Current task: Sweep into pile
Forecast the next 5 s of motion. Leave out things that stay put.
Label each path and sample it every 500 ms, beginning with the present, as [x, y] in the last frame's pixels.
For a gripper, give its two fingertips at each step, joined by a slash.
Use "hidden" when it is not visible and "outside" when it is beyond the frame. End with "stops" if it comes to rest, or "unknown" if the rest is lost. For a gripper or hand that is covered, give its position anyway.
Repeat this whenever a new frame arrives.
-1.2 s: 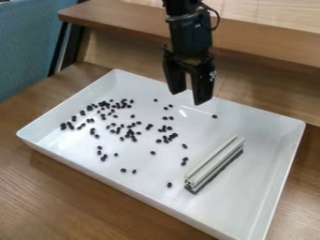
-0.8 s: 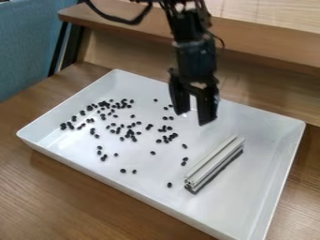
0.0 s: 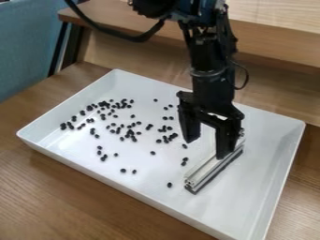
silver aluminum sweeping bar: [214, 164] [214, 164] [214, 164] [216, 166] [210, 171] [202, 177] [196, 169] [170, 150] [143, 136] [115, 129] [103, 122]
black beans: [124, 128] [124, 128] [124, 128] [124, 128] [124, 128] [124, 128] [124, 128] [121, 126] [114, 123] [105, 119] [100, 118]
black robot gripper: [192, 140]/[225, 157] [195, 147]/[229, 163] [201, 153]/[233, 169] [211, 159]/[232, 171] [208, 165]/[224, 176] [200, 171]/[215, 181] [194, 165]/[209, 174] [168, 145]/[182, 154] [140, 130]/[154, 139] [112, 125]/[127, 132] [101, 118]/[114, 125]

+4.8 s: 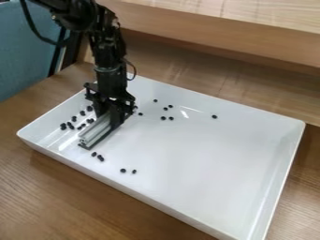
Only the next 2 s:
black robot gripper: [102, 121]/[116, 128] [99, 115]/[114, 122] [98, 115]/[116, 121] [97, 116]/[124, 119] [98, 104]/[126, 106]

